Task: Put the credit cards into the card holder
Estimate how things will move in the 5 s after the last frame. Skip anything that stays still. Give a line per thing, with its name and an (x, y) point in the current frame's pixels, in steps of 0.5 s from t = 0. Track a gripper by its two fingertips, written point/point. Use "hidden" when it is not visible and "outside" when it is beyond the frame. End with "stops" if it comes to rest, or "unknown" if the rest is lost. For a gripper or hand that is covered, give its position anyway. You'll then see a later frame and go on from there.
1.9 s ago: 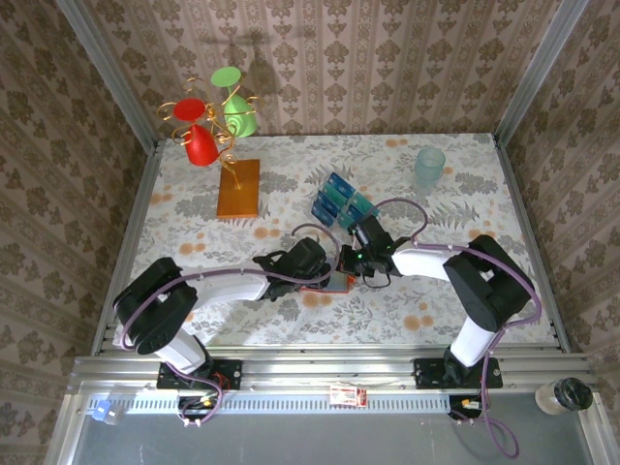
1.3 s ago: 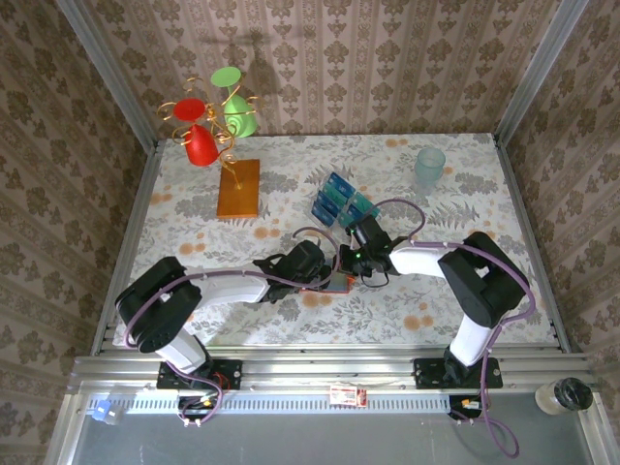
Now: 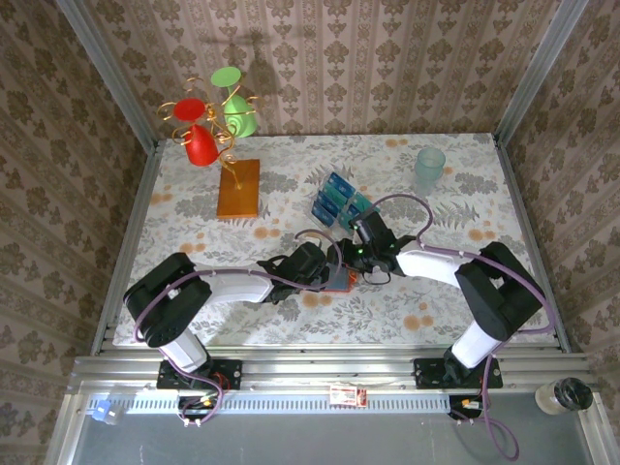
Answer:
robot's left gripper: (304, 268)/(322, 272) (305, 268)/(323, 272) (305, 268)/(323, 272) (305, 268)/(323, 272) (302, 268)/(322, 272) (279, 253)/(301, 255) (257, 258)/(278, 258) (254, 264)/(276, 263) (255, 266)/(277, 265) (258, 267)/(280, 267) (262, 269)/(284, 269)
robot's right gripper: (329, 258)/(340, 261) (330, 261)/(344, 266) (332, 260)/(346, 265) (331, 259)/(344, 265) (329, 260)/(342, 266) (318, 261)/(333, 266) (300, 261)/(316, 266) (300, 265)/(316, 268) (316, 265)/(331, 268) (316, 265)/(324, 267) (314, 264)/(321, 265)

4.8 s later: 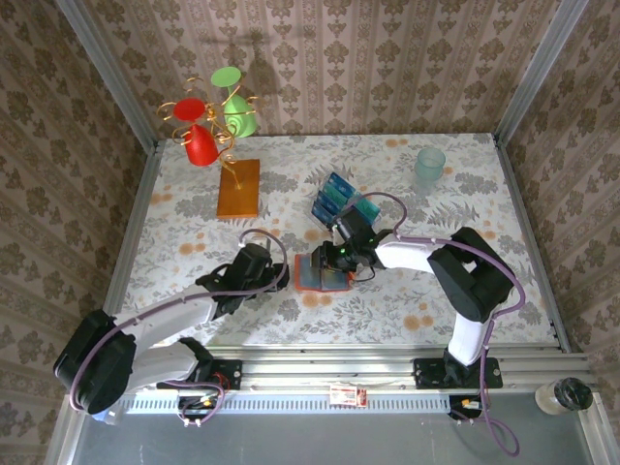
teal credit card: hidden hidden hidden hidden hidden hidden (355, 226) (354, 225) (353, 225) (353, 222) (340, 232)
robot's left gripper: (261, 269)/(283, 269) (263, 268)/(285, 268) (269, 270)/(291, 271) (273, 271)/(296, 273) (273, 271)/(295, 273) (274, 265)/(296, 267) stops
robot's right gripper: (314, 263)/(322, 265) (312, 265)/(317, 266) (310, 267)/(314, 267) (312, 261)/(320, 262) (336, 252)/(347, 254) (345, 225)/(359, 225) (347, 219)/(358, 216) (350, 222)/(359, 219) (352, 220)/(353, 220) (348, 217)/(348, 217) (341, 222)/(341, 222)

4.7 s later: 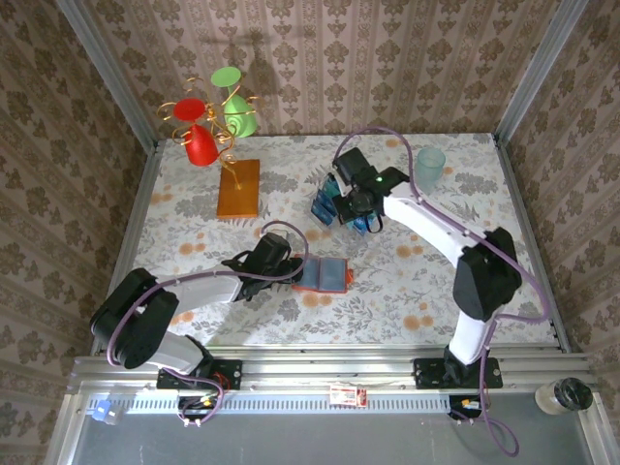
teal credit card: (353, 221) (332, 240) (320, 259) (316, 264) (316, 264) (318, 265) (324, 265) (326, 265) (324, 265) stops
robot's left gripper: (275, 263)/(297, 265) (274, 263)/(296, 265) (273, 264)/(295, 266) (273, 263)/(295, 264) (275, 268)/(298, 270) (275, 272)/(297, 275) stops
robot's right gripper: (346, 208)/(346, 208) (337, 243)/(337, 243) (323, 253)/(323, 253) (321, 260)/(321, 260) (321, 260)/(321, 260) (320, 261)/(320, 261) (328, 259)/(328, 259) (329, 258)/(329, 258) (327, 261)/(327, 261) stops

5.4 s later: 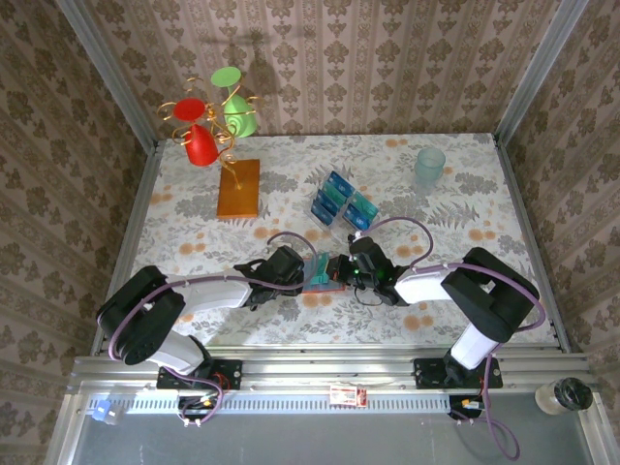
teal credit card: (320, 268) (319, 272) (320, 274) (318, 274) (312, 274) (311, 274) (307, 275) (302, 275) stops
robot's left gripper: (273, 275)/(295, 278) (273, 275)/(296, 278) (273, 275)/(296, 278) (273, 275)/(296, 278) (273, 275)/(296, 278) (273, 275)/(296, 278) (263, 268)/(287, 269) (261, 273)/(284, 273) stops
robot's right gripper: (328, 267)/(328, 267) (326, 269)/(326, 269) (329, 274)/(329, 274) (327, 274)/(327, 274) (318, 273)/(320, 274) (322, 266)/(322, 266) (315, 271)/(315, 271) (310, 271)/(310, 271) (308, 271)/(308, 271) (312, 272)/(312, 272) (306, 273)/(306, 273)

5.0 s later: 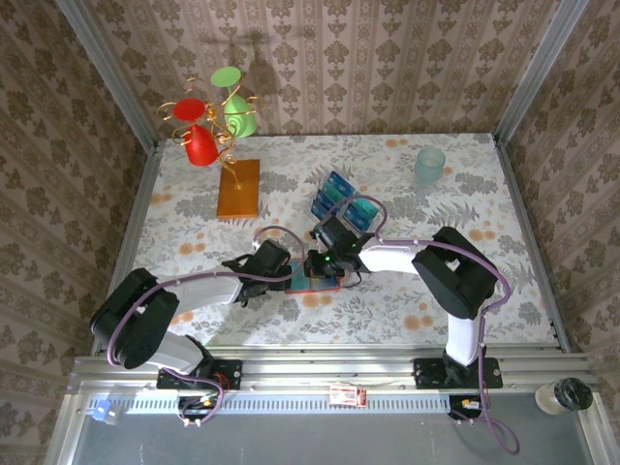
robot's left gripper: (260, 272)/(283, 273) (257, 267)/(280, 267) (256, 272)/(279, 272) (256, 272)/(279, 271) (256, 271)/(278, 271) (250, 263)/(273, 261) (254, 256)/(277, 255) (277, 253)/(300, 253) (290, 263)/(313, 264) (289, 265)/(312, 266) (287, 268)/(310, 270)
robot's right gripper: (306, 272)/(306, 272) (306, 273)/(306, 273) (307, 269)/(307, 269) (309, 275)/(309, 275) (306, 275)/(306, 275) (307, 275)/(307, 275) (306, 272)/(306, 272) (323, 260)/(323, 260) stops

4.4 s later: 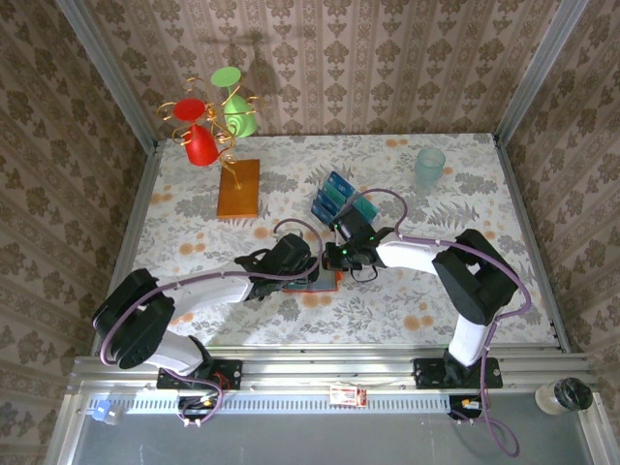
robot's left gripper: (289, 265)/(312, 265) (288, 268)/(311, 269) (287, 268)/(311, 270) (287, 269)/(311, 272) (288, 271)/(308, 274) (290, 271)/(308, 274) (290, 271)/(308, 273) (288, 270)/(309, 274) (270, 260)/(295, 261) (250, 258)/(275, 256) (250, 262)/(275, 260)
robot's right gripper: (325, 263)/(325, 263) (325, 262)/(325, 262) (325, 263)/(325, 263) (321, 264)/(321, 264) (320, 264)/(321, 264) (320, 260)/(330, 261) (321, 264)/(331, 265) (317, 263)/(328, 265) (304, 255)/(317, 257) (288, 268)/(302, 270) (291, 266)/(304, 268)

